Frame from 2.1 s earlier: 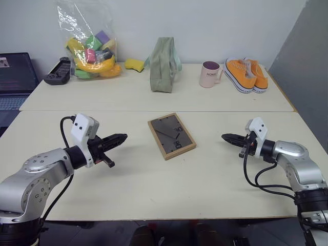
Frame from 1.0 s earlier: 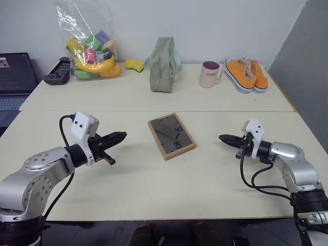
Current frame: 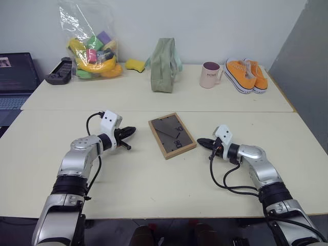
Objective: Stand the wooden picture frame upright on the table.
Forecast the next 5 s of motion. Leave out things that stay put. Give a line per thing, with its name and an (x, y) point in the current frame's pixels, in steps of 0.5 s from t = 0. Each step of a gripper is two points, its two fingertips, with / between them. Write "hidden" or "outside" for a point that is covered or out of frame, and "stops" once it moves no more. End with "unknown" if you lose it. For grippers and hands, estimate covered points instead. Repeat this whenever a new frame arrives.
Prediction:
wooden picture frame: (172, 136) (169, 136) (167, 138) (169, 138) (170, 138) (169, 138) (169, 138) (169, 138) (166, 138) (161, 137) (161, 137)
left gripper: (136, 128)/(135, 130) (145, 129)/(145, 130) (150, 128)/(149, 129) (152, 134)/(151, 136) (149, 139)/(147, 140) (138, 136)/(137, 138) (145, 138)/(139, 145) (151, 139)/(145, 146) stops
right gripper: (197, 140)/(198, 141) (189, 139)/(190, 140) (184, 148)/(186, 149) (193, 148)/(194, 149) (201, 148)/(201, 149) (203, 151)/(204, 152) (198, 147)/(199, 148) (189, 148)/(190, 149) (179, 151)/(180, 152) (170, 152)/(171, 153) (170, 153)/(171, 154)

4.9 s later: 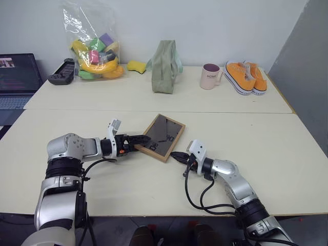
wooden picture frame: (161, 137) (163, 135) (164, 128) (166, 104) (174, 113) (174, 113) (174, 112) (170, 108) (165, 106) (161, 103) (177, 123)
left gripper: (151, 138)/(145, 145) (149, 137)/(145, 143) (149, 131)/(145, 136) (149, 113)/(145, 114) (156, 124)/(149, 119) (156, 124)/(149, 118) (156, 123)/(149, 118) (153, 118)/(147, 115) (149, 114)/(144, 113) (144, 110)/(141, 112) (157, 127)/(153, 130)
right gripper: (170, 153)/(171, 154) (172, 153)/(173, 154) (179, 153)/(180, 154) (206, 142)/(207, 142) (212, 108)/(215, 105) (195, 108)/(203, 103) (178, 109)/(191, 100) (182, 113)/(195, 102) (197, 124)/(207, 109) (213, 134)/(219, 115) (204, 136)/(207, 122)

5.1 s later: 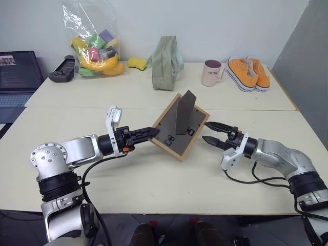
wooden picture frame: (180, 127) (179, 131) (177, 129) (177, 129) (170, 122) (155, 104) (165, 108) (169, 127) stops
left gripper: (159, 131)/(156, 133) (159, 134)/(156, 137) (159, 131)/(155, 135) (160, 129)/(155, 136) (155, 130)/(147, 132) (139, 135)/(127, 124) (113, 154)/(98, 141) (106, 151)/(89, 139) (107, 149)/(90, 137) (112, 146)/(96, 134) (116, 146)/(101, 134)
right gripper: (202, 136)/(204, 124) (196, 128)/(198, 113) (194, 126)/(196, 114) (193, 123)/(194, 114) (186, 122)/(188, 114) (169, 122)/(175, 115) (168, 134)/(175, 127) (173, 149)/(179, 142) (173, 149)/(179, 141) (184, 154)/(190, 142) (200, 160)/(206, 147)

